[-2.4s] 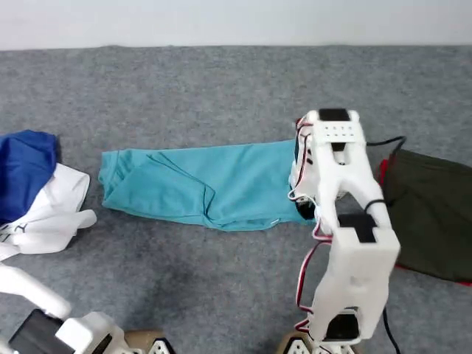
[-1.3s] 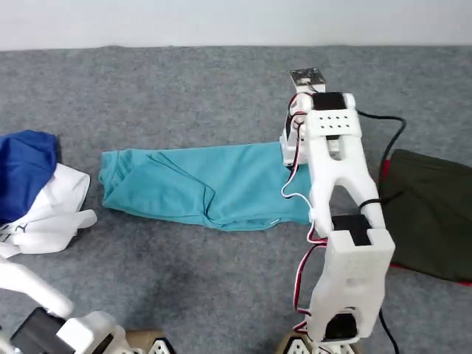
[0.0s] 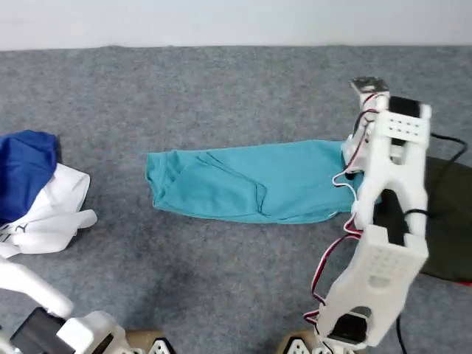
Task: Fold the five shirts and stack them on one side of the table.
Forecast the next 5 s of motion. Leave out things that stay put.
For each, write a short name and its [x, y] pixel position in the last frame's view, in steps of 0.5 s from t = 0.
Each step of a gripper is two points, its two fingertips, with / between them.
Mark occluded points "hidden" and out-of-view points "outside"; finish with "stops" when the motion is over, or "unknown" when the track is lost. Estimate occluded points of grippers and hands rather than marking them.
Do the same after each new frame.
teal shirt: [265, 182] [241, 181] [208, 180] [209, 183] [208, 182] [188, 185] [192, 185] [195, 185] [199, 184] stops
right gripper: [355, 177]/[362, 178] [284, 173]/[291, 172] [184, 177]/[190, 173] [163, 177]/[175, 167] [188, 198]/[205, 186] [145, 193]/[155, 184] [189, 176]/[200, 168] [234, 158]/[246, 153] [233, 154]/[244, 149] [232, 150]/[243, 145] [235, 180]/[255, 171]

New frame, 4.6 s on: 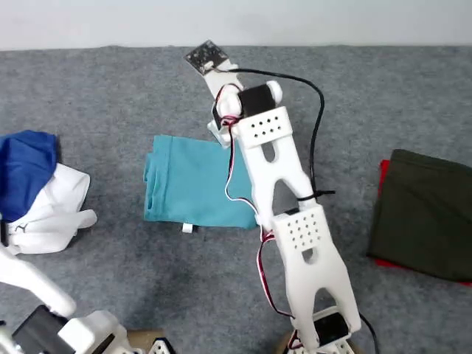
teal shirt: [203, 184] [203, 184] [202, 184] [206, 186] [227, 184] [251, 181] [275, 178] [275, 178] [274, 178] [273, 178] [295, 182]
left gripper: [6, 245]/[1, 240] outside outside [7, 254]/[2, 249] [9, 250]/[3, 247] [11, 245]/[5, 245] [13, 240]/[7, 242] [18, 245]/[10, 246] stops
right gripper: [232, 146]/[245, 141] [235, 188]/[257, 179] [230, 214]/[251, 203] [236, 218]/[249, 210] [261, 201]/[272, 195] [290, 181]/[300, 176] [319, 160]/[329, 156] [289, 183]/[319, 184] [281, 181]/[310, 190] [287, 185]/[302, 190] [310, 189]/[317, 191]

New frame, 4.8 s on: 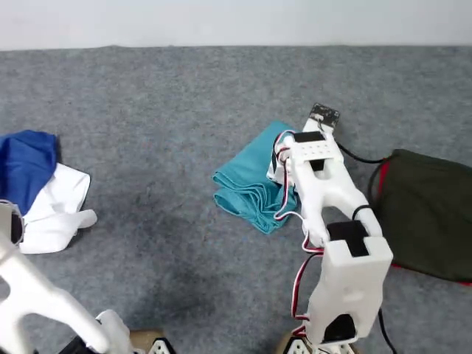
teal shirt: [272, 178] [329, 188] [387, 198] [415, 200] [428, 202] [428, 209] stops
left gripper: [18, 245]/[10, 246] [14, 247]/[7, 248] [11, 249]/[4, 249] [10, 249]/[4, 249] [10, 249]/[4, 249] [10, 249]/[4, 249] [17, 260]/[9, 260] [29, 261]/[19, 261] [49, 240]/[33, 238] [77, 215]/[52, 212] [94, 211]/[60, 215]
right gripper: [290, 187]/[297, 190] [339, 191]/[346, 193] [388, 195]/[396, 197] [427, 196]/[434, 199] [451, 200]/[460, 205] [454, 209]/[469, 217] [465, 223]/[471, 232] [433, 247]/[448, 255] [394, 266]/[409, 272] [381, 269]/[396, 274] [378, 271]/[393, 275]

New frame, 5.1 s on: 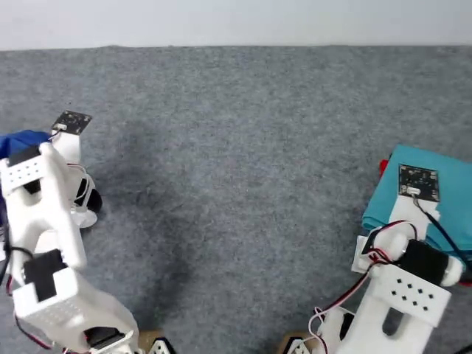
white printed shirt: [45, 217] [44, 217] [44, 216] [45, 209] [48, 198] [162, 160] [226, 177] [200, 211] [195, 215] stops
blue shirt: [24, 172] [24, 172] [24, 172] [29, 170] [39, 167] [53, 181] stops
left gripper: [97, 211]/[60, 217] [89, 218]/[66, 221] [81, 224]/[71, 225] [97, 198]/[91, 196] [128, 148]/[122, 146] [224, 72]/[218, 69] [196, 59]/[190, 57] [106, 164]/[94, 160] [59, 214]/[42, 210] [42, 237]/[26, 235] [39, 241]/[24, 239]
right gripper: [378, 271]/[392, 275] [378, 271]/[392, 275] [378, 271]/[392, 275] [377, 270]/[391, 274] [376, 269]/[390, 273] [376, 268]/[389, 273] [376, 269]/[389, 273] [372, 270]/[386, 274] [330, 271]/[347, 267] [271, 275]/[291, 261] [242, 279]/[264, 260]

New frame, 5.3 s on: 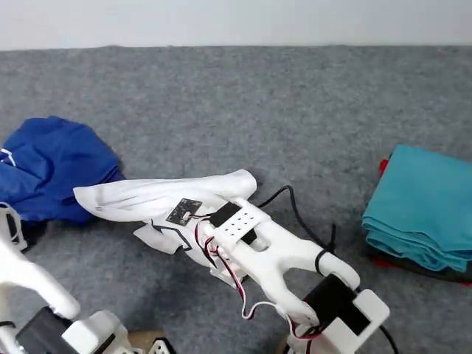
white printed shirt: [195, 215] [196, 216] [199, 217] [216, 218] [223, 219] [223, 219] [223, 219] [236, 188] [253, 167] [275, 162] [275, 200]
left gripper: [35, 244]/[22, 243] [34, 245]/[22, 244] [35, 244]/[22, 243] [63, 225]/[43, 224] [121, 258]/[98, 242] [145, 272]/[129, 259] [158, 278]/[153, 272] [137, 208]/[131, 203] [110, 150]/[105, 152] [75, 109]/[74, 128] [55, 126]/[59, 153]
right gripper: [241, 278]/[265, 255] [257, 264]/[268, 254] [275, 254]/[282, 248] [325, 199]/[331, 196] [340, 187]/[347, 184] [340, 189]/[347, 186] [339, 192]/[345, 188] [349, 138]/[356, 133] [375, 98]/[385, 92] [424, 80]/[441, 72] [460, 126]/[468, 126]

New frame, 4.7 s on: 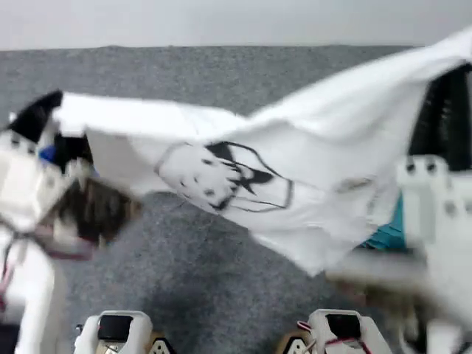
white printed shirt: [284, 159] [269, 227] [269, 214] [260, 206] [254, 188] [249, 167] [246, 188] [246, 206] [245, 214] [245, 220] [245, 221]
left gripper: [60, 93]/[61, 118] [52, 148]/[57, 176] [121, 151]/[122, 163] [143, 127]/[144, 135] [144, 105]/[146, 113] [142, 86]/[145, 92] [142, 112]/[145, 117] [143, 169]/[139, 163] [140, 194]/[136, 188] [136, 212]/[132, 206] [138, 218]/[133, 212]
right gripper: [444, 72]/[464, 64] [471, 162]/[471, 167] [404, 84]/[409, 82] [360, 71]/[365, 61] [349, 52]/[354, 41] [344, 29]/[350, 18] [353, 76]/[360, 67] [345, 152]/[352, 147] [336, 202]/[344, 198] [332, 253]/[339, 249] [324, 270]/[332, 265]

